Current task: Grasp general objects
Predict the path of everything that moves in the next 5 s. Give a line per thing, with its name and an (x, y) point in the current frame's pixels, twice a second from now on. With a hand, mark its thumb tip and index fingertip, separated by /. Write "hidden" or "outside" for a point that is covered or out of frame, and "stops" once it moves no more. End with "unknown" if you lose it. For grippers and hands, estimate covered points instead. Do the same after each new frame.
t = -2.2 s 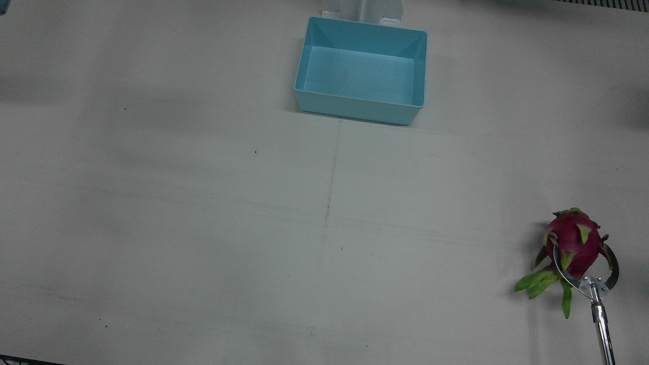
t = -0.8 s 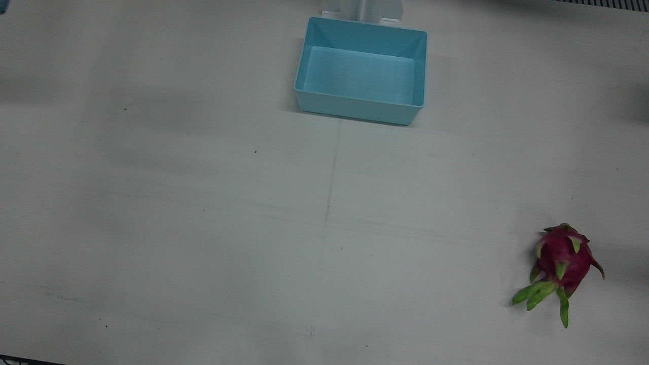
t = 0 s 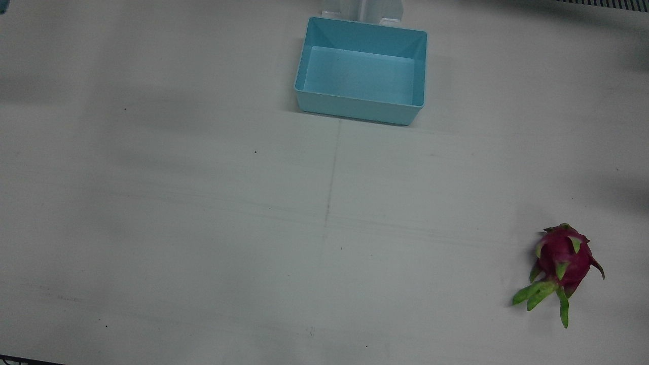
white five-fingered robot hand: outside outside (633, 219)/(648, 319) (621, 214)/(642, 318) (614, 209)/(640, 318) (607, 205)/(638, 318) (584, 206)/(615, 315) (561, 208)/(592, 312) (546, 210)/(577, 310) (554, 213)/(584, 309) (545, 213)/(572, 309)

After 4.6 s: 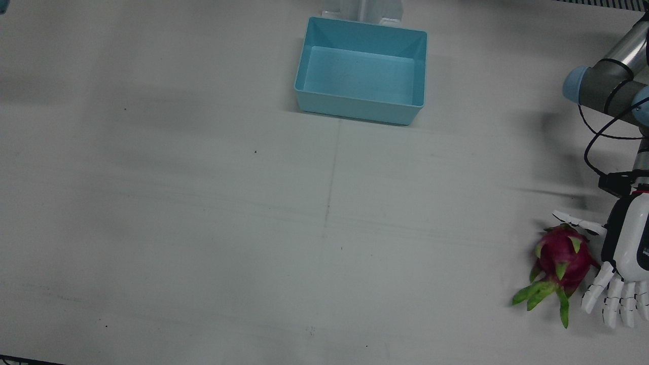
red dragon fruit: (563, 264) (554, 262) (548, 261) (549, 259) (554, 257) (541, 246) (524, 233) (494, 208) (475, 169) (444, 124) (405, 77)
white five-fingered robot hand: (555, 214)/(585, 309) (543, 213)/(570, 309) (534, 213)/(557, 304) (534, 220)/(552, 286) (539, 224)/(557, 282) (529, 214)/(541, 272) (515, 199)/(519, 260) (498, 172)/(479, 235) (487, 137)/(451, 193) (464, 97)/(417, 145) (434, 56)/(377, 96)

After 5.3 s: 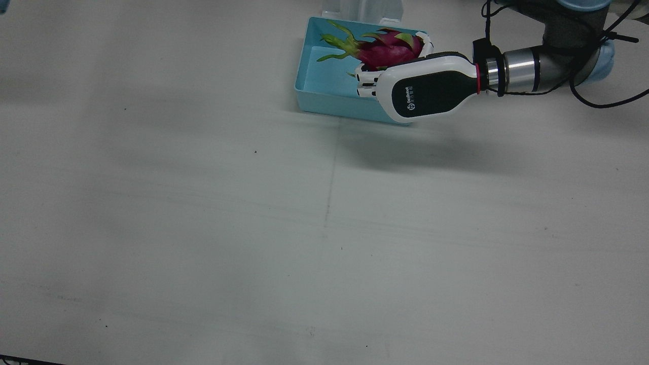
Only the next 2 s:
red dragon fruit: (385, 53) (354, 16) (344, 8) (346, 43) (349, 69)
white five-fingered robot hand: (418, 34)/(357, 70) (388, 1)/(324, 32) (385, 0)/(313, 23) (387, 0)/(305, 30) (388, 0)/(300, 35)

